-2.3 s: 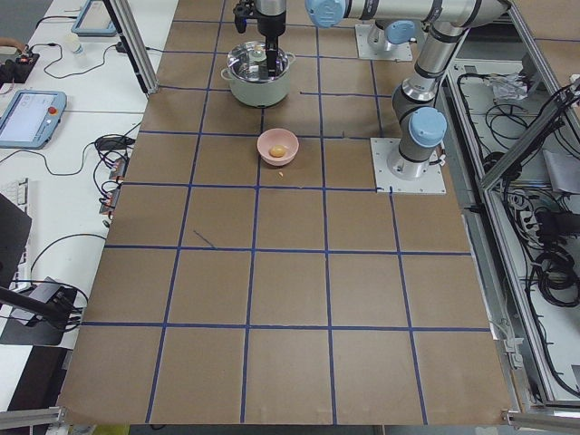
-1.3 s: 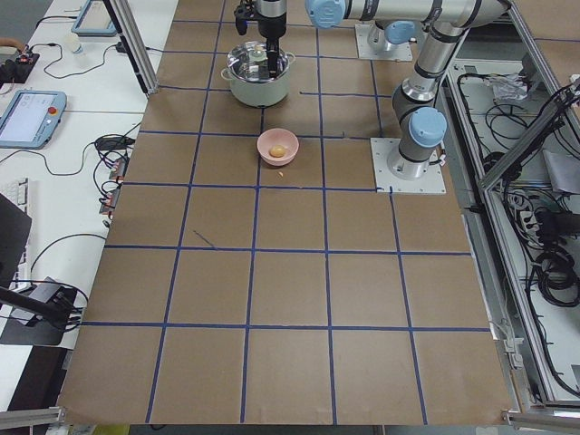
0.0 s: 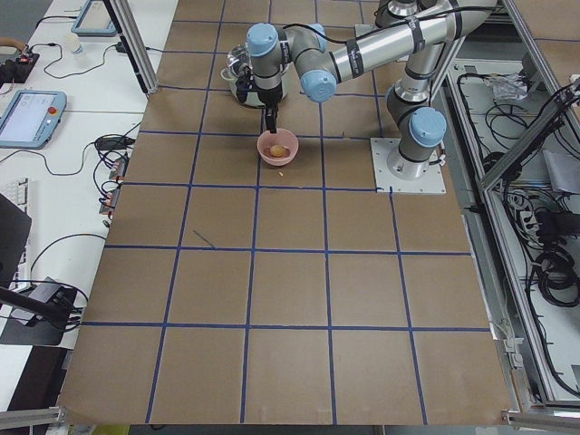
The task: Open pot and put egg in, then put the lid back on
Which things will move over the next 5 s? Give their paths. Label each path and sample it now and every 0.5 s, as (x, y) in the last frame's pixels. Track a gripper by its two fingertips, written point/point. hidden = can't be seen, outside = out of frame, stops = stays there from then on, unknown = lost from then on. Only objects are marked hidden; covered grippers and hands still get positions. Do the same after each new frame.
robot's left gripper: (274, 132)/(276, 112) (268, 144)/(272, 125) (276, 151)/(281, 133) (278, 153)/(282, 135) (278, 154)/(279, 136) (280, 152)/(278, 134) (280, 152)/(276, 135) (281, 153)/(277, 136) (282, 157)/(277, 141) stops
robot's right gripper: (273, 0)/outside (273, 0)/outside (273, 0)/outside (273, 0)/outside (274, 3)/outside (275, 3)/outside (271, 4)/outside (261, 23)/(264, 12) (253, 50)/(257, 40) (254, 58)/(258, 47) (256, 60)/(259, 50)

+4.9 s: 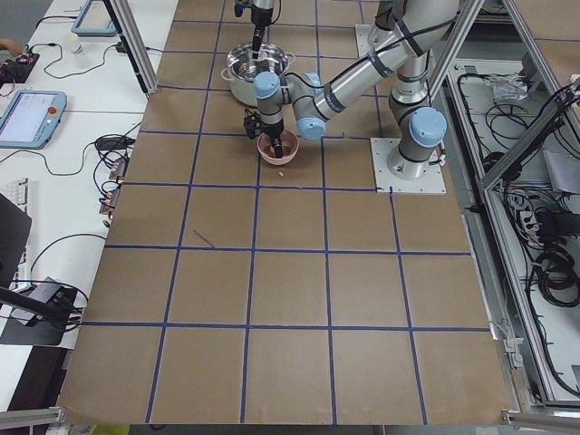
brown egg: (276, 150) (276, 150) (276, 150) (275, 149) (272, 138) (265, 110) (259, 83) (257, 74) (257, 68) (258, 70) (260, 74)
glass pot lid: (257, 60) (258, 47) (258, 33) (262, 17) (266, 6) hidden hidden hidden hidden hidden (268, 3)
robot's left gripper: (279, 159)/(275, 143) (277, 159)/(273, 144) (276, 156)/(274, 149) (275, 156)/(273, 148) (269, 150)/(267, 142) (260, 131)/(259, 123) (251, 92)/(252, 84) (251, 73)/(253, 66) (251, 71)/(253, 64) (252, 75)/(254, 69) (253, 78)/(255, 73)
robot's right gripper: (256, 60)/(259, 50) (257, 57)/(259, 51) (257, 39)/(259, 33) (261, 5)/outside (263, 1)/outside stops

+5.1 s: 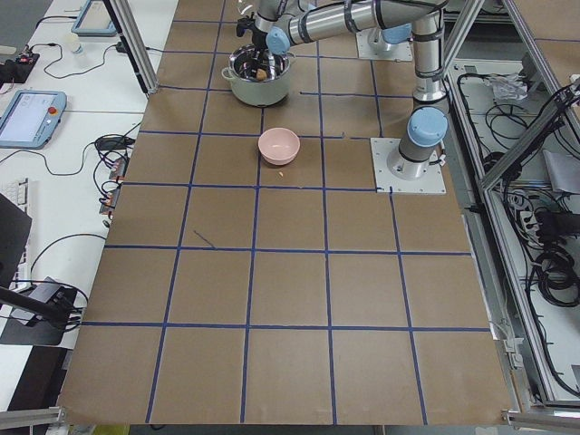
glass pot lid: (268, 3) (269, 3) (270, 7) (271, 11) (269, 26) (268, 42) (265, 53) (263, 56) (260, 57) stops
robot's left gripper: (253, 79)/(256, 73) (247, 75)/(252, 65) (249, 77)/(251, 60) (277, 74)/(276, 55) (280, 71)/(282, 53) stops
robot's right gripper: (265, 0)/outside (265, 0)/outside (265, 0)/outside (268, 8)/(270, 2) (268, 24)/(271, 18) (265, 41)/(267, 35) (264, 50)/(266, 43) (262, 54)/(264, 48) (257, 52)/(259, 46) stops

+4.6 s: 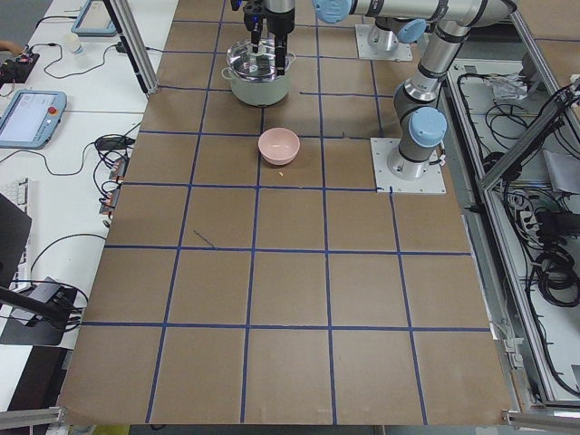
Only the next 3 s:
robot's right gripper: (256, 54)/(258, 48) (254, 54)/(256, 47) (254, 54)/(256, 47) (253, 53)/(255, 46) (244, 36)/(248, 29) (243, 1)/outside outside

